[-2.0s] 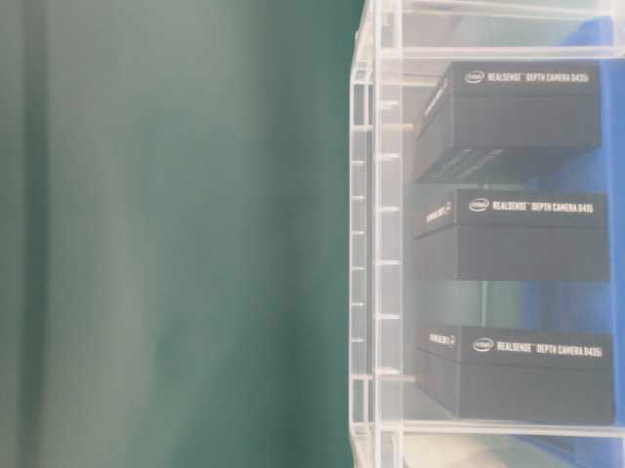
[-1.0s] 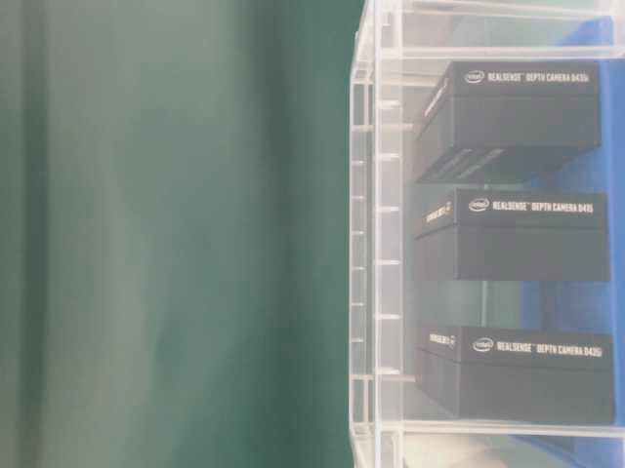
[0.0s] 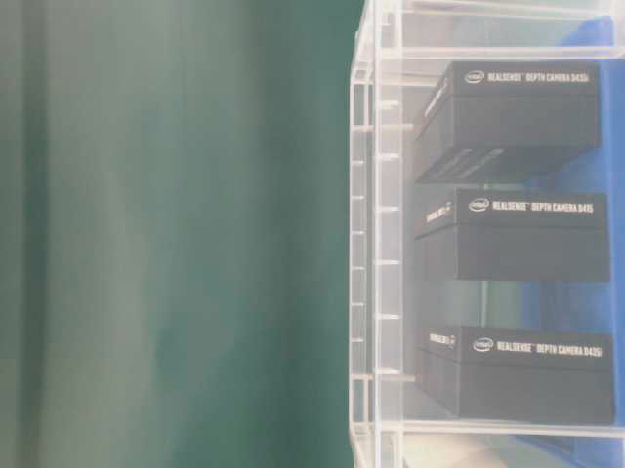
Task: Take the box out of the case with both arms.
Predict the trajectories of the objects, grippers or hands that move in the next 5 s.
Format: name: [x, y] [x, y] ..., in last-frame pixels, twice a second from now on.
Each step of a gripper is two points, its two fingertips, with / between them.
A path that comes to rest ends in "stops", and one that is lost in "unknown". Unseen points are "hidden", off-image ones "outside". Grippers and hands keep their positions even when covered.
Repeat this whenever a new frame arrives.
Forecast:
right gripper: outside outside outside outside outside outside outside outside outside [213, 0]/[225, 0] [233, 35]/[245, 7]

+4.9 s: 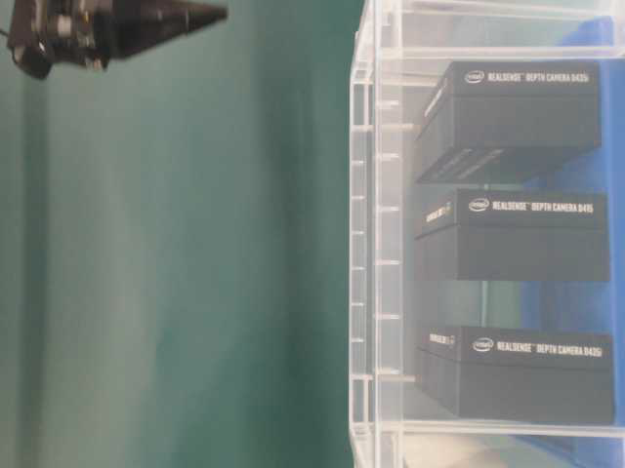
left gripper: outside [184, 418]/[191, 466] [201, 330]/[210, 420] [216, 309]/[223, 399] [223, 304]/[228, 394] [225, 309]/[229, 399] [231, 314]/[233, 405] [234, 321]/[235, 411] [234, 324]/[234, 414] [249, 324]/[249, 416] [311, 326]/[312, 416]
right gripper: [228, 13]/[239, 0] [252, 117]/[265, 31] [264, 160]/[276, 75] [271, 168]/[283, 85] [275, 172]/[286, 89] [277, 174]/[288, 91] [279, 175]/[290, 92] [280, 175]/[291, 93] [280, 175]/[291, 93] [288, 175]/[297, 93] [341, 171]/[345, 90]

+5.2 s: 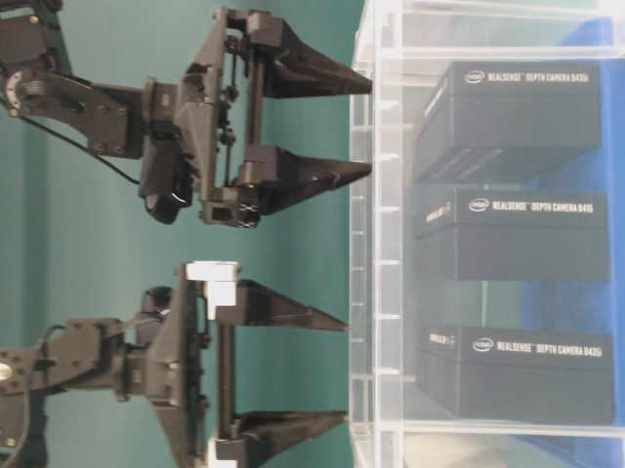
black RealSense D435i box: [506, 122] [506, 126] [507, 130] [507, 131] [506, 127] [504, 123] [497, 120] [398, 121] [285, 133] [205, 133] [150, 128]
black RealSense D435i box: [514, 371] [514, 370] [514, 368] [514, 369] [515, 372] [513, 376] [506, 385] [400, 380] [287, 373] [188, 373] [126, 366]
left gripper: [347, 327]/[349, 416] [379, 320]/[384, 411] [411, 314]/[419, 406] [430, 314]/[440, 403] [431, 322]/[439, 404] [428, 326]/[435, 407] [421, 334]/[424, 413] [330, 326]/[334, 409] [226, 324]/[235, 407] [136, 326]/[147, 407] [80, 320]/[91, 403]
right gripper: [374, 169]/[375, 87] [397, 179]/[401, 97] [419, 189]/[428, 106] [433, 190]/[443, 110] [435, 180]/[442, 105] [431, 174]/[438, 101] [422, 171]/[430, 98] [348, 173]/[353, 97] [256, 183]/[263, 111] [168, 180]/[178, 109] [115, 176]/[124, 100]

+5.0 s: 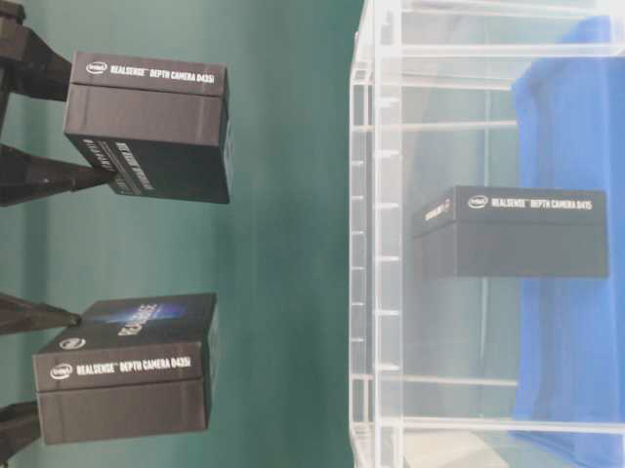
black RealSense D435i box: [150, 128] [150, 126] [149, 126] [148, 127] [148, 127] [140, 124] [106, 79] [65, 11] [55, 0] [63, 2] [69, 9]
black RealSense D435i box: [126, 367] [122, 363] [121, 363] [121, 363] [121, 363] [111, 362] [75, 375] [57, 428] [50, 450] [60, 433] [77, 435]
left gripper: [80, 320]/[91, 403] [76, 316]/[87, 399] [75, 315]/[86, 399] [75, 315]/[86, 399] [76, 315]/[87, 399] [62, 310]/[72, 400] [5, 311]/[13, 428] outside outside outside outside
right gripper: [115, 176]/[124, 100] [114, 176]/[123, 100] [114, 175]/[123, 99] [113, 175]/[122, 99] [113, 175]/[122, 99] [104, 176]/[112, 98] [66, 154]/[75, 43] outside outside outside outside

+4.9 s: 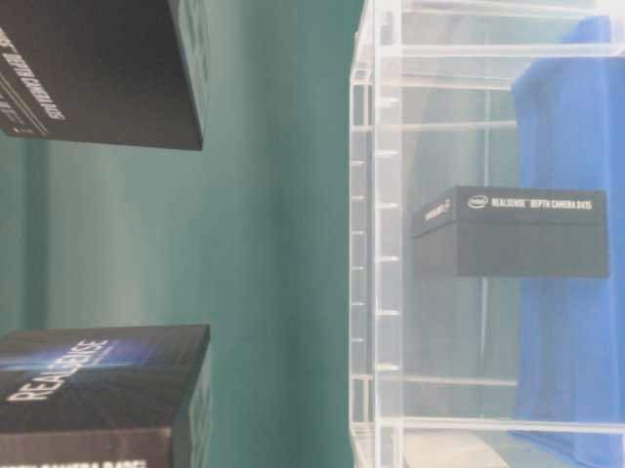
black RealSense D435i box: [68, 9] [70, 9] [103, 15] [256, 19] [542, 10] [623, 23] [623, 42] [623, 61] stops
black RealSense D435i box: [76, 435] [78, 433] [120, 445] [293, 460] [566, 466] [623, 466] stops
left gripper: outside outside outside [194, 394]/[194, 466] [499, 440]/[491, 466] [623, 395]/[623, 466] [623, 390]/[623, 466] [623, 376]/[623, 466] [543, 394]/[554, 466] [243, 400]/[255, 466] [118, 398]/[129, 466]
right gripper: outside outside outside [191, 80]/[197, 0] [486, 69]/[485, 0] [623, 67]/[620, 0] [623, 78]/[621, 0] [623, 90]/[623, 0] [505, 113]/[519, 0] [256, 114]/[274, 0] [145, 96]/[161, 0]

